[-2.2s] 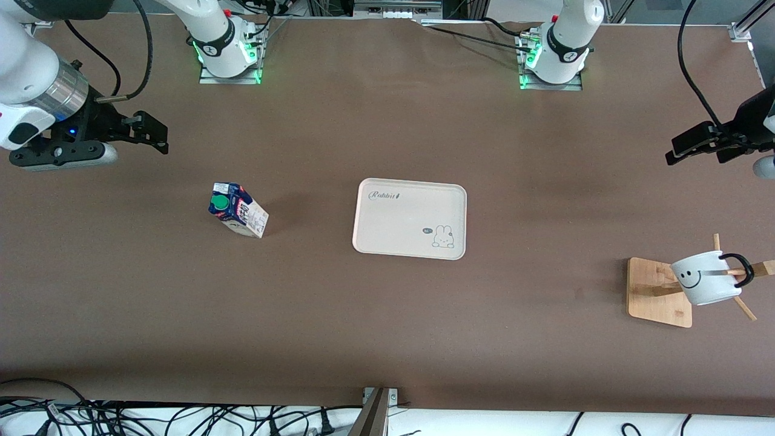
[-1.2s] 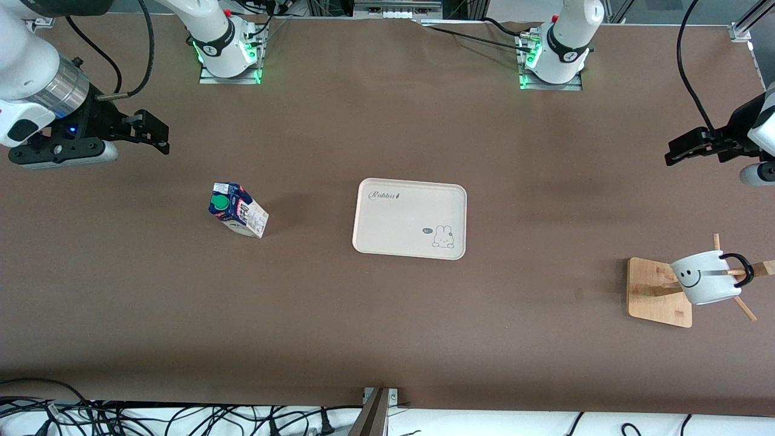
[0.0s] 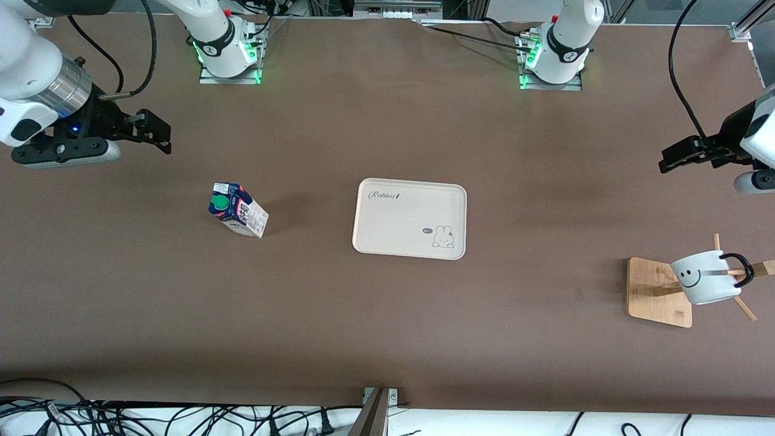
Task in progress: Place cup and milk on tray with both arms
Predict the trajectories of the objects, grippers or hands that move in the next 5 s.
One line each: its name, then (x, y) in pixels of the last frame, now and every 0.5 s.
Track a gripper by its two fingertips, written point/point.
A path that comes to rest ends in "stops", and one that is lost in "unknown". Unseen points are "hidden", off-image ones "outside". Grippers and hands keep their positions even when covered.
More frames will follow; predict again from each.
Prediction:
robot's left gripper: (662, 168)/(709, 164) (660, 175)/(708, 171) (642, 212)/(686, 209) (644, 239)/(687, 236) (650, 264)/(692, 262) (641, 250)/(681, 248) (646, 235)/(685, 233) (648, 240)/(687, 237) (662, 244)/(703, 241) (665, 258)/(706, 256) (661, 267)/(704, 267)

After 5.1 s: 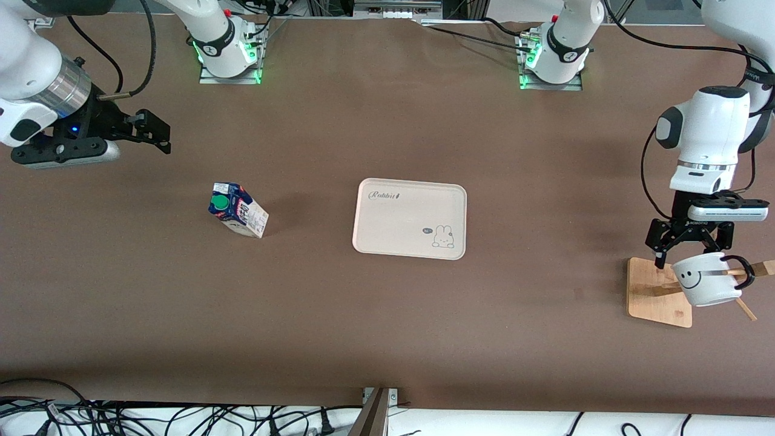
blue and white milk carton: (239, 210) (239, 210) (239, 210) (239, 210) (239, 210) (241, 210) (273, 207) (340, 199) (367, 197) stops
white smiley cup: (710, 279) (710, 279) (710, 278) (712, 276) (717, 280) (721, 289) (717, 292) (717, 293) (706, 295) (681, 297) (630, 285)
robot's left gripper: (660, 268)/(703, 268) (657, 269)/(699, 270) (646, 270)/(688, 272) (663, 272)/(707, 272) (679, 280)/(726, 281) (685, 282)/(707, 283) (679, 279)/(683, 279) (677, 280)/(681, 280) (674, 280)/(678, 281) (645, 280)/(649, 281) (601, 271)/(605, 272)
robot's right gripper: (119, 155)/(166, 150) (119, 155)/(166, 150) (152, 181)/(195, 177) (190, 205)/(228, 201) (199, 201)/(234, 200) (209, 202)/(229, 202) (245, 197)/(260, 197) (330, 181)/(345, 180) (354, 185)/(369, 184) (359, 187)/(377, 186) (354, 187)/(391, 188)

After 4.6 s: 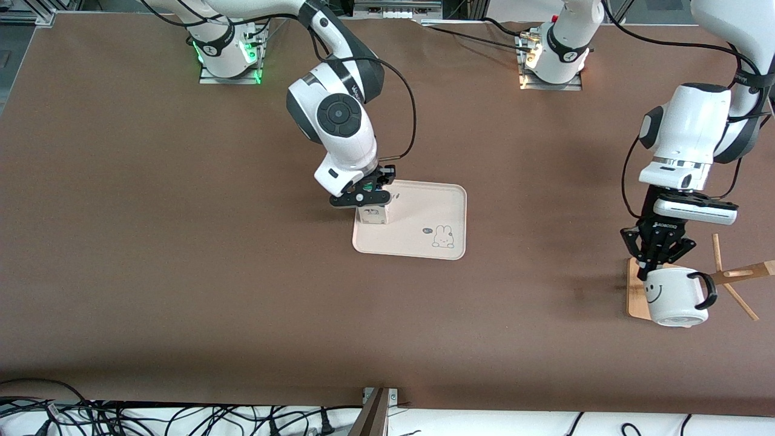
white smiley cup: (678, 297) (622, 283) (574, 255) (533, 229) (497, 215) (477, 211) (468, 209) (458, 205) (451, 205) stops
robot's left gripper: (641, 280)/(645, 281) (596, 269)/(600, 269) (543, 231)/(546, 231) (521, 204)/(524, 205) (475, 184)/(478, 185) (474, 191)/(477, 192) (456, 185)/(458, 186) (448, 180)/(450, 181) (439, 182)/(441, 183) stops
robot's right gripper: (358, 188)/(378, 186) (353, 185)/(391, 186) (272, 173)/(315, 178) (184, 153)/(230, 154) (105, 161)/(149, 157) (95, 142)/(142, 137) (84, 142)/(133, 138) stops

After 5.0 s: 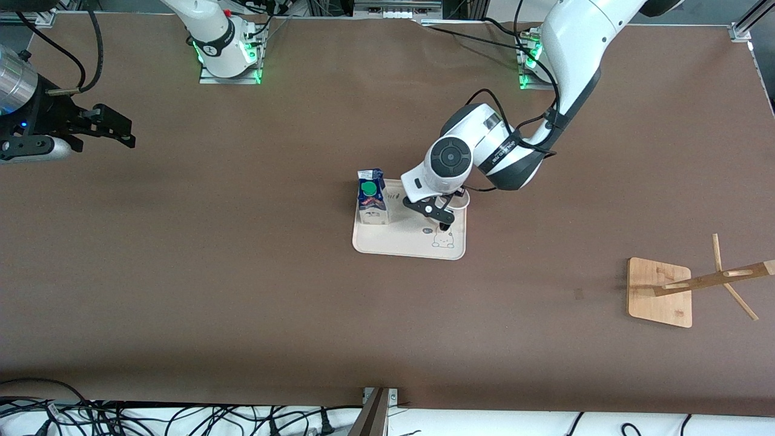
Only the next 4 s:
robot's left gripper: (435, 186)/(437, 187) (428, 191)/(436, 194) (415, 191)/(445, 202) (461, 192)/(501, 199) (568, 196)/(618, 196) (644, 196)/(691, 189) (670, 168)/(720, 159) (677, 170)/(727, 160) (681, 168)/(727, 162)

